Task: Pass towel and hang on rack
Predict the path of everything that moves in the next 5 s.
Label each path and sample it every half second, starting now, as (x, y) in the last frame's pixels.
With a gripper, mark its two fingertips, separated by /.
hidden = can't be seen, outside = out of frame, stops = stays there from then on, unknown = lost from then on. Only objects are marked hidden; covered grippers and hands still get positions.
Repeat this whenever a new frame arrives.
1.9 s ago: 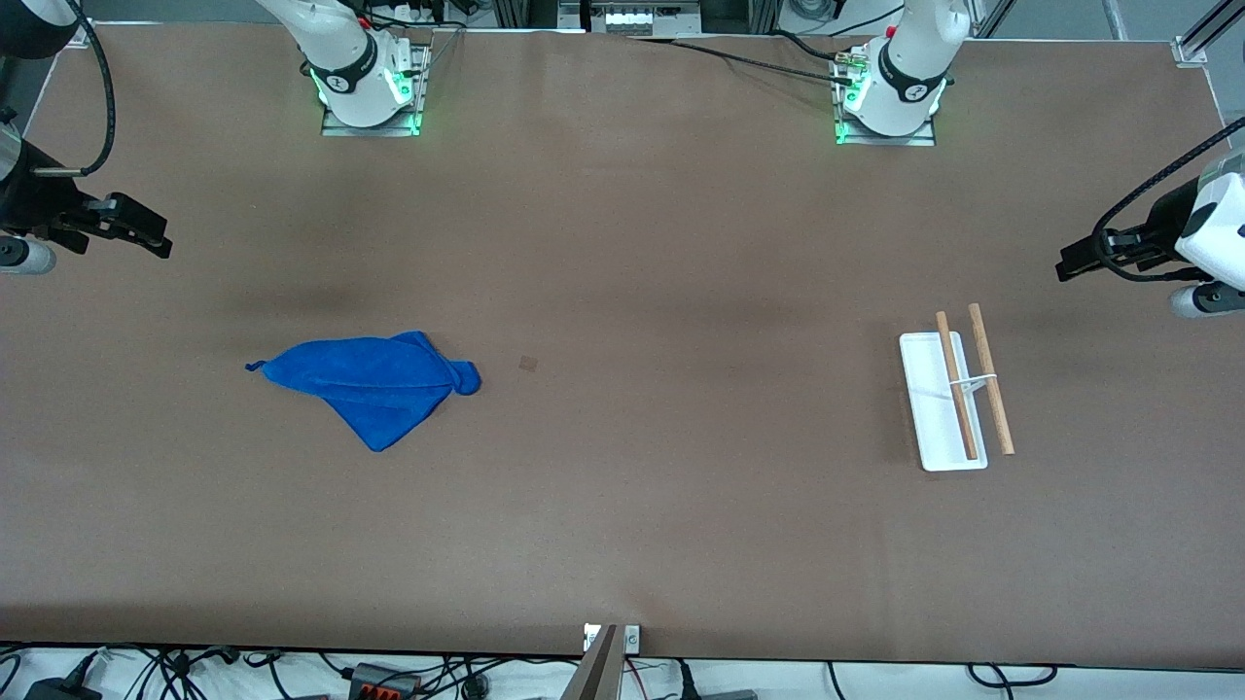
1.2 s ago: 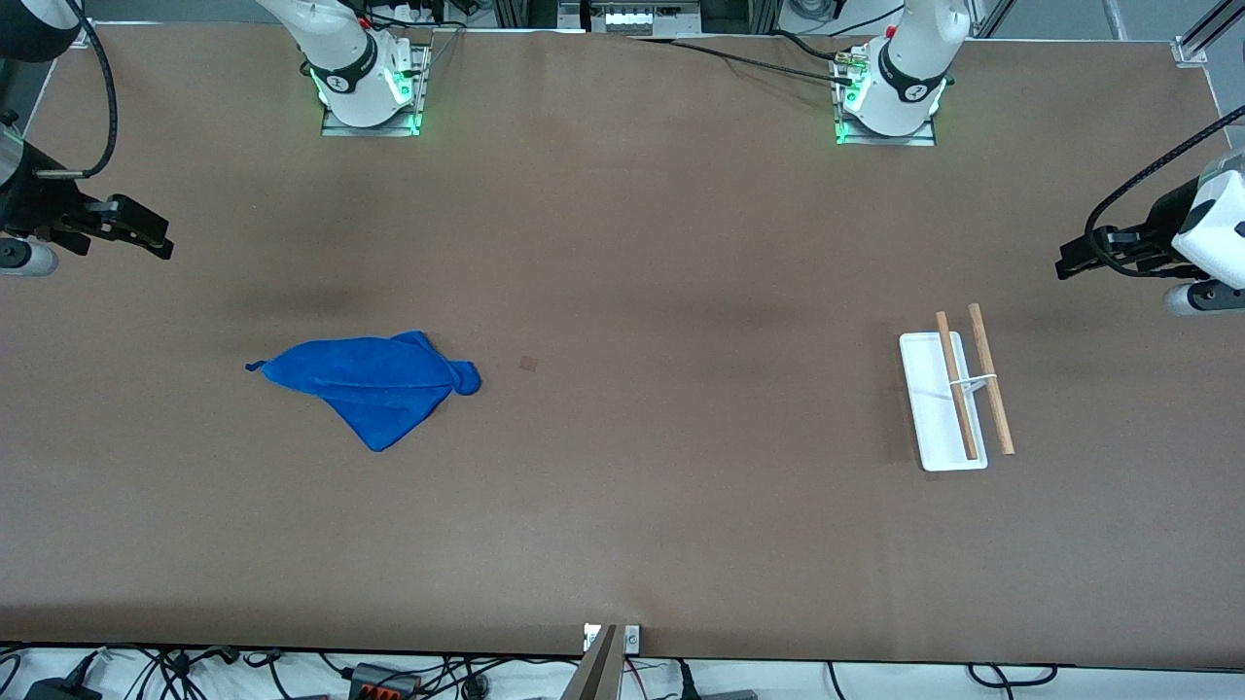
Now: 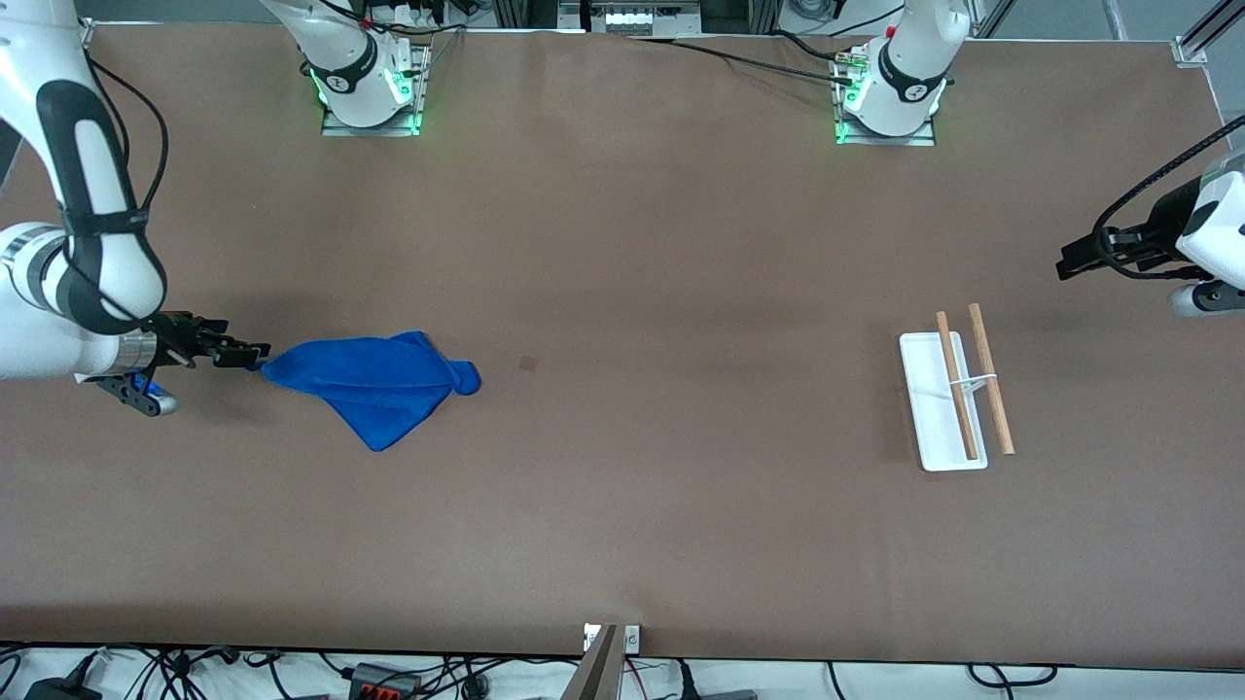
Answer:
blue towel: (372, 385) (372, 385) (372, 385) (372, 385) (372, 385) (372, 385) (405, 378) (489, 362) (573, 346) (654, 329) (726, 307)
robot's left gripper: (1061, 272)/(1134, 265) (1061, 271)/(1133, 263) (1060, 271)/(1133, 263) (1060, 271)/(1132, 263) (1058, 271)/(1130, 263) (1059, 271)/(1130, 263) (1059, 270)/(1130, 263) (1058, 270)/(1130, 262) (1020, 269)/(1085, 271) (931, 281)/(969, 321) (835, 297)/(849, 351)
robot's right gripper: (217, 326)/(257, 348) (254, 337)/(277, 367) (255, 341)/(273, 373) (258, 341)/(276, 373) (264, 345)/(279, 371) (279, 359)/(281, 361) (276, 367)/(278, 369) (279, 355)/(281, 355) (485, 306)/(488, 304) (665, 265)/(668, 262) (768, 247)/(771, 244)

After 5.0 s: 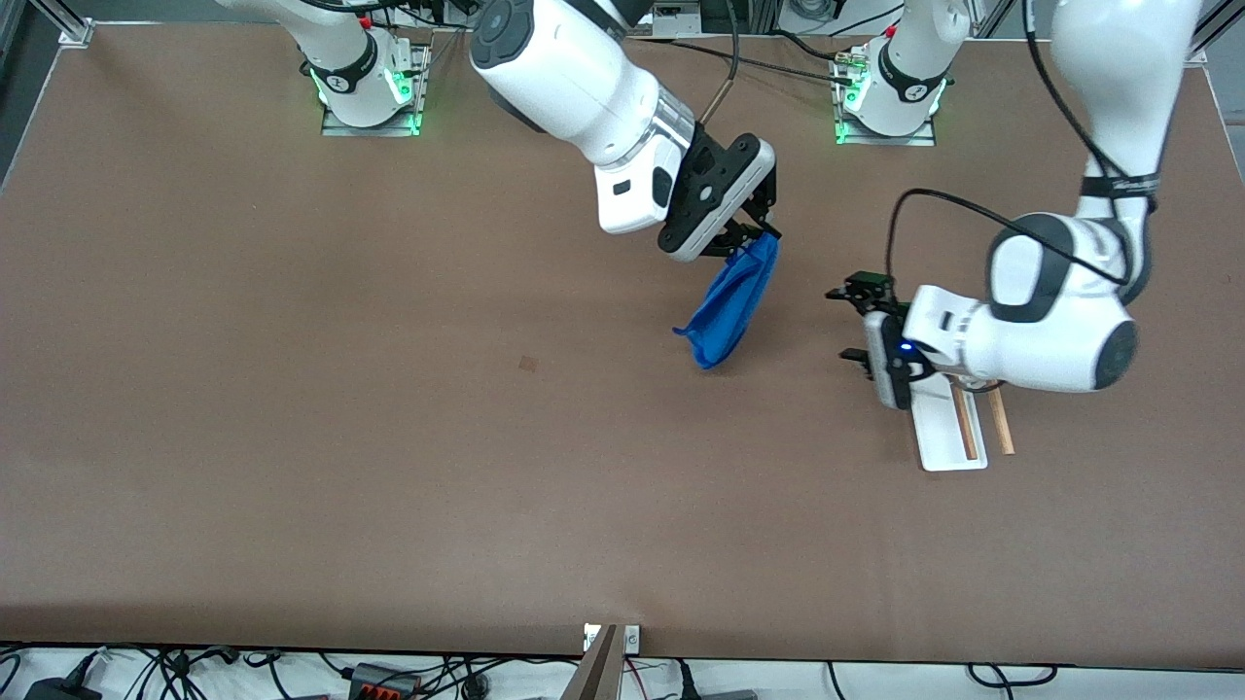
blue towel: (729, 305) (738, 299) (737, 307) (732, 322) (729, 353) (747, 371) (851, 364) (903, 375) (954, 387) (977, 393) (977, 393)
robot's left gripper: (830, 297)/(843, 351) (749, 290)/(745, 347) (731, 325)/(730, 347) (730, 338)/(730, 339) (737, 344)/(737, 346) (773, 344)/(773, 345) (888, 333)/(889, 335) (984, 342)/(985, 344) (1060, 377)/(1061, 378) (1043, 392)/(1044, 394) (1050, 397)/(1052, 401)
robot's right gripper: (770, 246)/(773, 243) (771, 250)/(775, 246) (771, 251)/(774, 247) (770, 252)/(773, 249) (702, 303)/(736, 272) (528, 333)/(594, 293) (325, 388)/(396, 372) (191, 394)/(266, 391) (67, 358)/(147, 367) (42, 318)/(124, 324) (59, 290)/(138, 296)

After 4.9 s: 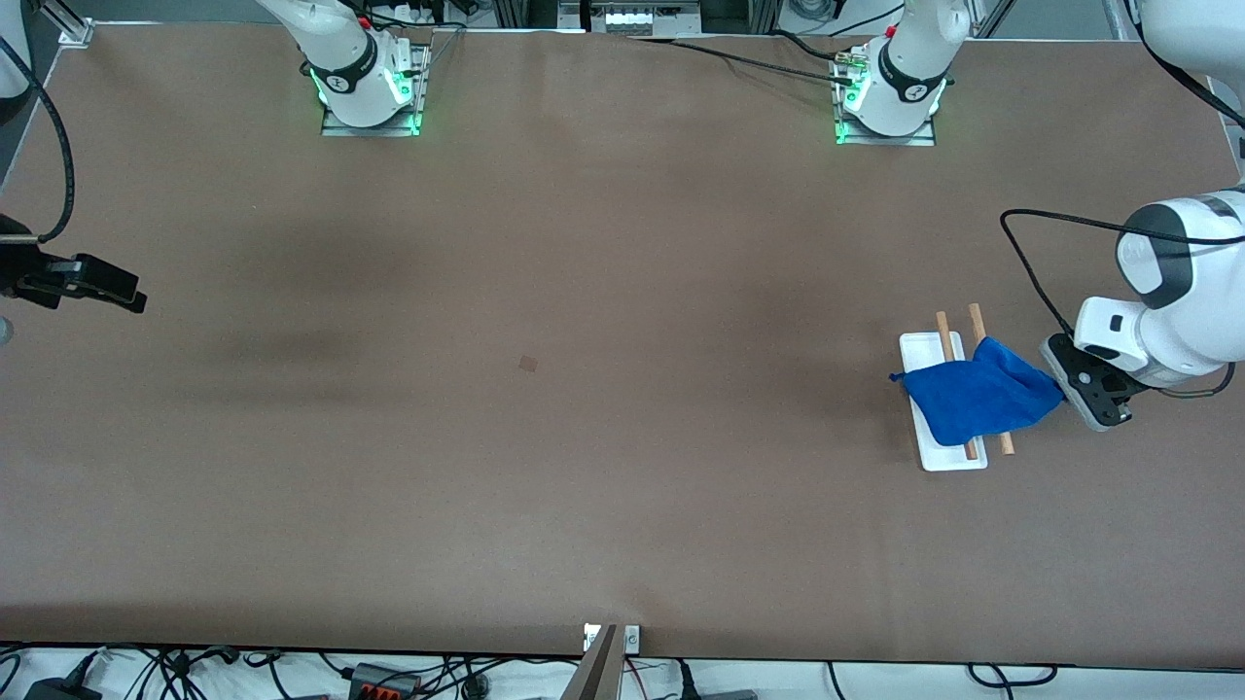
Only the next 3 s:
robot's left gripper: (1053, 397)/(1054, 400) (1033, 378)/(1053, 407) (1065, 350)/(1100, 407) (1075, 307)/(1130, 350) (1052, 262)/(1125, 277) (1052, 272)/(1128, 275) (1053, 276)/(1130, 279)
robot's right gripper: (51, 297)/(131, 302) (79, 270)/(155, 275) (66, 271)/(145, 274) (69, 270)/(147, 273) (77, 266)/(155, 268) stops

